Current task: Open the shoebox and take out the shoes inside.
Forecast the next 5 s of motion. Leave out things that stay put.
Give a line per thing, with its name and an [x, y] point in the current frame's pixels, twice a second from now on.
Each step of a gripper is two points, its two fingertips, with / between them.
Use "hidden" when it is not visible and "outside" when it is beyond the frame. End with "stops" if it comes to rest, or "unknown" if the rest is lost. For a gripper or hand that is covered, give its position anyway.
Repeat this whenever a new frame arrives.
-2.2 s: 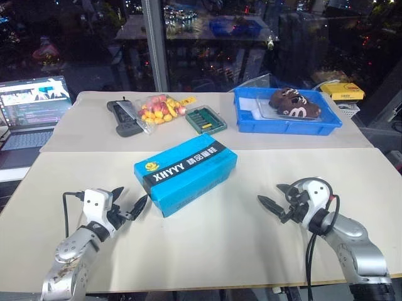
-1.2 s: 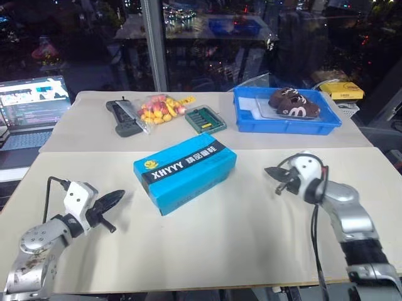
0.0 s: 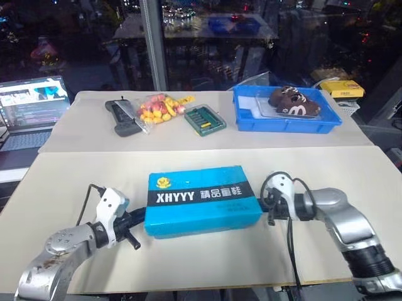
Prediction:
blue shoebox: [202, 203] [222, 213] [222, 213] [222, 213] [220, 210] [213, 196] [207, 189] [205, 195] stops
left gripper: [153, 208]/[153, 211] [159, 202]/[159, 204] [151, 191]/[151, 193] [144, 182]/[144, 189] [131, 168]/[131, 187] [114, 155]/[111, 190] [111, 172]/[104, 212] [113, 188]/[106, 229] [117, 192]/[112, 231] [119, 192]/[115, 229] [123, 189]/[121, 227]
right gripper: [247, 202]/[247, 204] [262, 206]/[262, 209] [296, 229]/[296, 231] [288, 242]/[288, 245] [270, 230]/[270, 233] [251, 180]/[251, 182] [235, 155]/[235, 160] [228, 163]/[228, 176] [214, 177]/[215, 203] [210, 193]/[210, 199] [206, 183]/[206, 198]

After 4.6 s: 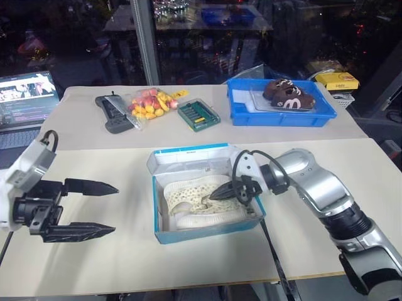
blue shoebox: [205, 195] [205, 195] [205, 195] [200, 193] [195, 192] [198, 199] [196, 186] [209, 208] [213, 215] [210, 205] [204, 205]
white floral child's shoe: [214, 211] [214, 211] [214, 211] [207, 197] [199, 183] [206, 190] [202, 166] [213, 184] [210, 178] [210, 134] [275, 143]
white floral child's shoe: [200, 194] [200, 194] [200, 194] [194, 192] [189, 191] hidden hidden hidden hidden hidden hidden
left gripper: [119, 191]/[116, 229] [124, 189]/[122, 226] [124, 188]/[122, 226] [126, 188]/[123, 225] [127, 188]/[124, 225] [126, 186]/[123, 222] [127, 186]/[123, 222] [130, 186]/[125, 221] stops
right gripper: [210, 196]/[210, 199] [205, 179]/[205, 198] [210, 191]/[210, 200] [207, 174]/[206, 181] [203, 158]/[203, 161] [203, 164]/[203, 167] [202, 145]/[202, 148] [211, 161]/[211, 164] [210, 151]/[210, 153] [217, 109]/[217, 111] [277, 124]/[277, 127]

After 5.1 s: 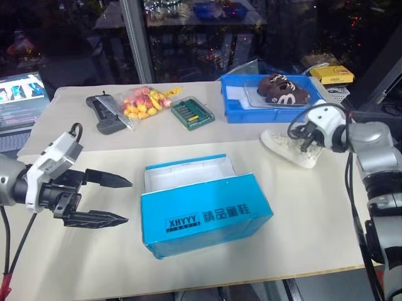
blue shoebox: [203, 205] [203, 205] [206, 214] [210, 222] [199, 231] [172, 232] [159, 228] [155, 227] [155, 227] [155, 219] [156, 210]
white floral child's shoe: [291, 148] [286, 154] [285, 156] [285, 158] [276, 154] [274, 154] [281, 153] stops
white floral child's shoe: hidden hidden hidden hidden [197, 247] [180, 242] [176, 234] [174, 233] [174, 233] [174, 225] [175, 216]
left gripper: [133, 185]/[128, 220] [136, 185]/[131, 220] [137, 184]/[132, 219] [139, 183]/[132, 217] [139, 183]/[133, 216] [139, 183]/[133, 216] [139, 184]/[134, 217] [139, 185]/[134, 218] [139, 185]/[135, 218] [140, 186]/[136, 219] [141, 187]/[138, 220]
right gripper: [291, 130]/[291, 133] [284, 108]/[273, 130] [271, 167]/[264, 180] [259, 225]/[256, 231] [255, 258]/[255, 262] [230, 235]/[230, 238] [232, 189]/[232, 192] [220, 177]/[221, 189] [190, 189]/[192, 217] [182, 193]/[184, 217] [180, 195]/[181, 209]

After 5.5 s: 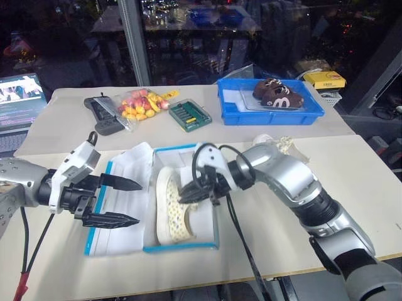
blue shoebox: [156, 201] [160, 189] [172, 190] [172, 190] [179, 189] [185, 190] [188, 193] stops
white floral child's shoe: [175, 206] [177, 193] [190, 195] [194, 196] [202, 194] [206, 192] [205, 192] [210, 181] [245, 134] [274, 123] [265, 144]
left gripper: [143, 188]/[139, 221] [143, 185]/[140, 218] [143, 184]/[139, 218] [145, 184]/[142, 217] [149, 188]/[146, 221] [152, 189]/[149, 221] [153, 188]/[151, 220] [154, 187]/[153, 219] [154, 187]/[152, 218] [155, 186]/[153, 218] [142, 174]/[146, 197]
right gripper: [178, 198]/[178, 201] [175, 181]/[174, 184] [197, 177]/[195, 197] [201, 179]/[202, 204] [212, 191]/[212, 202] [218, 190]/[218, 195] [219, 184]/[220, 188] [226, 171]/[227, 174] [261, 128]/[262, 131] [290, 120]/[290, 123] [285, 129]/[280, 139]

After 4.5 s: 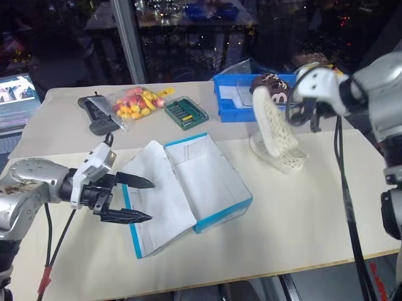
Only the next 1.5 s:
blue shoebox: [186, 193] [189, 192] [191, 192] [195, 193]
white floral child's shoe: [279, 152] [282, 152] [285, 153] [290, 157]
white floral child's shoe: [274, 123] [265, 144] [256, 164] [256, 174]
left gripper: [155, 186]/[153, 218] [142, 174]/[146, 197] [128, 161]/[139, 177] [102, 149]/[120, 157]
right gripper: [290, 120]/[290, 123] [285, 129]/[280, 139] [280, 138]/[270, 156] [291, 166]/[276, 180]

